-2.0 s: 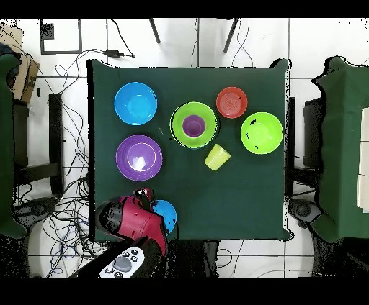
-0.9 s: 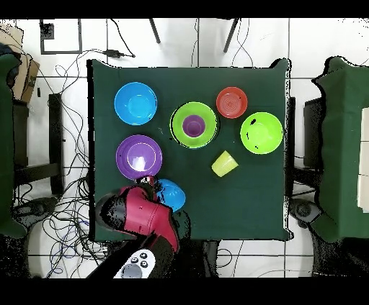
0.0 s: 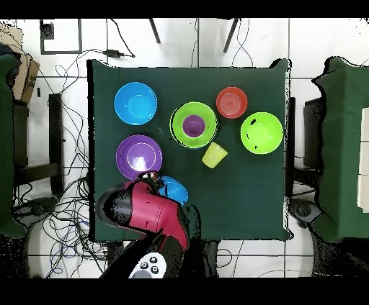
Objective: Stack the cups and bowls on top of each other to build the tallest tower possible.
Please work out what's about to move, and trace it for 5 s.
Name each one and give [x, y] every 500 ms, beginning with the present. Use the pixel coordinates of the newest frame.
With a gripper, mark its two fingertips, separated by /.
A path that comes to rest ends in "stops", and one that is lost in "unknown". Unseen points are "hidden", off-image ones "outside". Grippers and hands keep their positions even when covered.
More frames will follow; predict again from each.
blue bowl: [170, 193] [170, 194] [165, 196] hidden hidden [172, 197] [174, 199] [184, 200] hidden hidden [196, 204]
gripper: [165, 182]/[165, 182] [163, 183]/[163, 183] [158, 184]/[158, 184] [157, 182]/[157, 182] [169, 179]/[169, 179] [178, 177]/[178, 177] [178, 180]/[178, 180] [184, 182]/[184, 182] [191, 186]/[191, 186] [192, 193]/[192, 193] [190, 197]/[190, 197]

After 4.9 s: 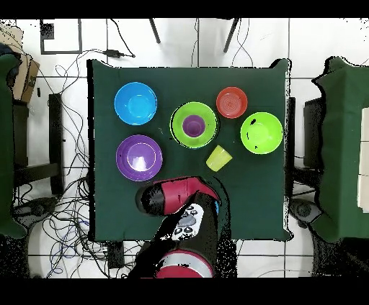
blue bowl: [197, 204] [195, 204] hidden hidden [193, 206] hidden [193, 206] [192, 208] [192, 210] [193, 212] [195, 214]
gripper: [190, 197]/[190, 197] [184, 192]/[191, 199] [184, 191]/[191, 199] [184, 190]/[191, 198] [177, 187]/[185, 195] [177, 183]/[184, 191] [177, 185]/[184, 193] [178, 189]/[185, 197] [180, 192]/[187, 200] [183, 196]/[190, 203] [186, 201]/[186, 201]

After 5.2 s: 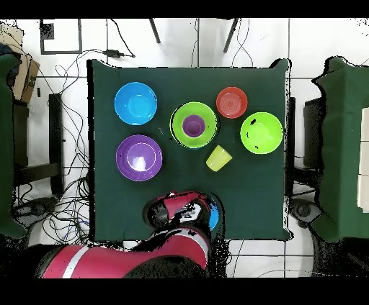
blue bowl: [197, 215] [198, 215] [196, 214] [193, 213] [191, 209] [190, 194] [188, 174] [186, 153] [190, 138] [197, 134] [200, 133]
gripper: [187, 201]/[187, 201] [188, 201]/[188, 201] [191, 196]/[191, 196] [191, 194]/[191, 194] [190, 188]/[190, 188] [191, 169]/[191, 169] [191, 149]/[191, 149] [189, 124]/[189, 124] [192, 110]/[192, 110] [199, 109]/[199, 109] [198, 113]/[198, 113]

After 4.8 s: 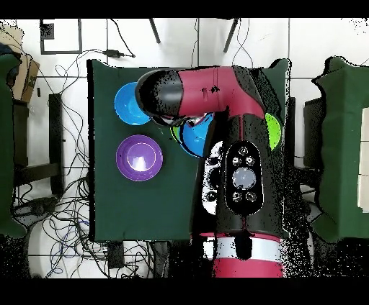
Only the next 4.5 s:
blue bowl: [201, 135] [200, 131] [199, 125] [200, 123] [199, 127] [197, 125] [193, 124] [189, 122] stops
gripper: [199, 112]/[199, 112] [197, 110]/[197, 110] [196, 102]/[196, 102] [197, 101]/[197, 101] [196, 104]/[196, 104] [196, 101]/[196, 101] [191, 99]/[191, 99] [188, 100]/[188, 100] stops

